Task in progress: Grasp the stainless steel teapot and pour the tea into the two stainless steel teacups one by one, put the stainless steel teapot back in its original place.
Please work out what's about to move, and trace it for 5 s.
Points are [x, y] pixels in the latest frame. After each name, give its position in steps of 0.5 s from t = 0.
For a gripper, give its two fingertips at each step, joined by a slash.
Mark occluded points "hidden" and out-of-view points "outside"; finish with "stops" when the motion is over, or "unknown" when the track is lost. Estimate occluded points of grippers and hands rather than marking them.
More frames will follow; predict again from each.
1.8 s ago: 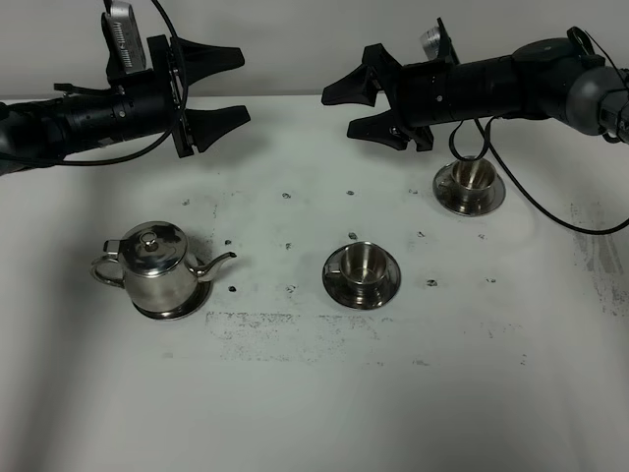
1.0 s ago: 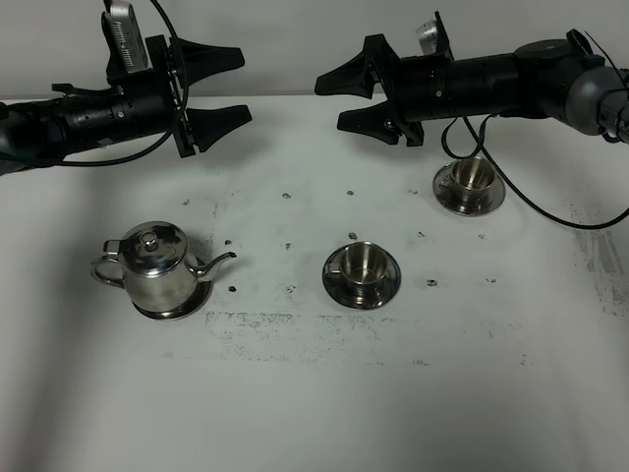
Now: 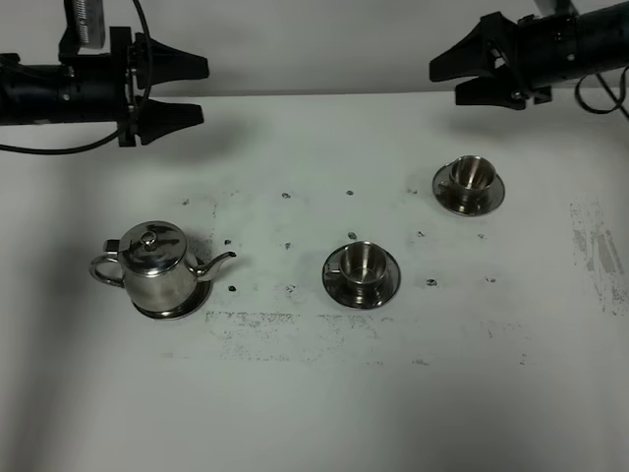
left gripper: [208, 68]/[202, 114] [181, 71]/[166, 112] [160, 73]/[138, 110] [159, 74]/[136, 109] [158, 73]/[136, 109] [157, 73]/[136, 109] [157, 74]/[136, 109] [156, 75]/[137, 108] [156, 75]/[136, 107] outside outside
right gripper: [429, 71]/[455, 95] [535, 78]/[554, 102] [615, 83]/[627, 106] outside outside outside outside outside outside outside outside

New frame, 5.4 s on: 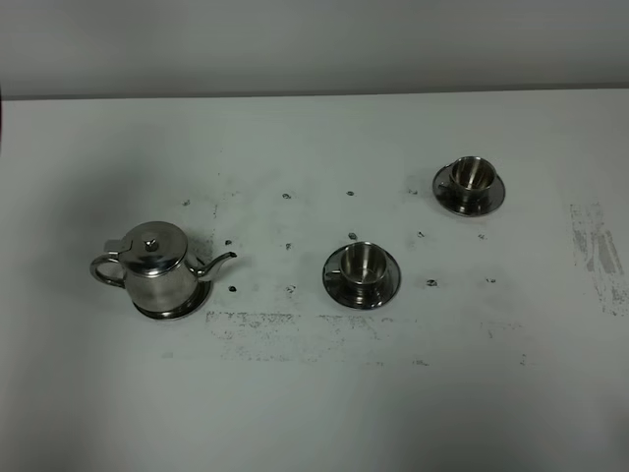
left gripper: outside outside outside outside [38, 252]/[25, 263] [73, 252]/[60, 265] [107, 253]/[95, 267] [110, 263]/[98, 274] [101, 268]/[89, 280] stops

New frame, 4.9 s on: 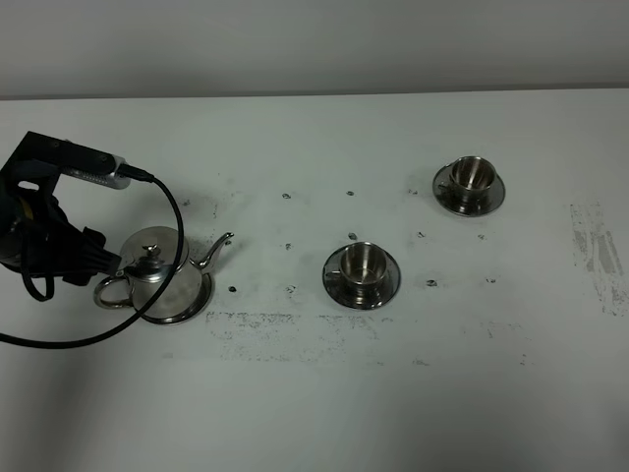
left gripper: [99, 270]/[86, 282] [103, 274]/[90, 288] [98, 282]/[83, 298] [104, 291]/[87, 306] [106, 301]/[87, 315] [107, 302]/[86, 317] [107, 308]/[84, 323] [107, 316]/[81, 331] [106, 324]/[79, 338] [135, 320]/[112, 340] [147, 314]/[125, 335]

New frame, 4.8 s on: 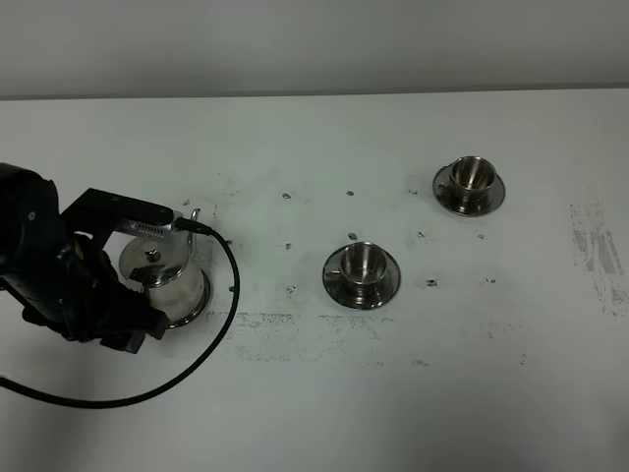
stainless steel teapot: [161, 276] [161, 276] [161, 276] [161, 276] [163, 276] [165, 272] [166, 264] [176, 223] [213, 161] [278, 141] [337, 133]
left gripper: [145, 324]/[122, 346] [149, 300]/[130, 320] [152, 296]/[132, 313] [151, 296]/[133, 311] [150, 300]/[137, 311] [149, 299]/[140, 307] [147, 291]/[139, 299] [149, 246]/[142, 254] [172, 177]/[167, 185] [237, 151]/[233, 159] [298, 139]/[294, 147]

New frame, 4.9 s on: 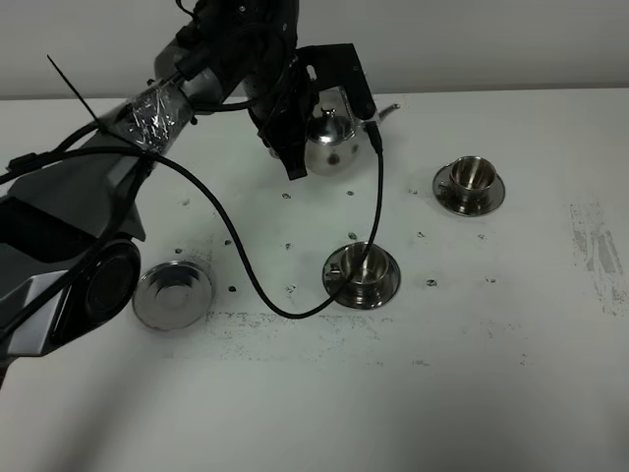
stainless steel teapot: [331, 133] [355, 135] [377, 128] [395, 116] [397, 120] [403, 123] [405, 126] [406, 129] [407, 127] [405, 125] [406, 122]
left gripper: [292, 139]/[288, 147] [316, 140]/[313, 148] [338, 133]/[335, 141] [355, 121]/[353, 129] [357, 120]/[356, 128] [363, 117]/[362, 125] [366, 114]/[364, 122] [370, 111]/[366, 119] [372, 109]/[368, 116] [374, 105]/[369, 112] [377, 99]/[373, 106]

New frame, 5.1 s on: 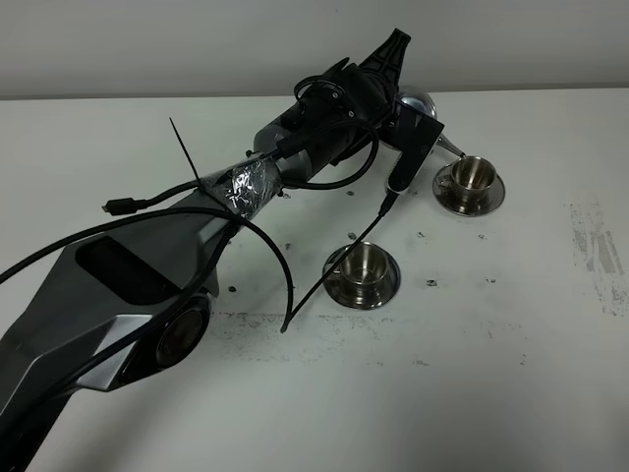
left gripper: [378, 97]/[374, 104] [381, 95]/[375, 102] [383, 93]/[377, 99] [385, 91]/[379, 96] [388, 90]/[382, 96] stops

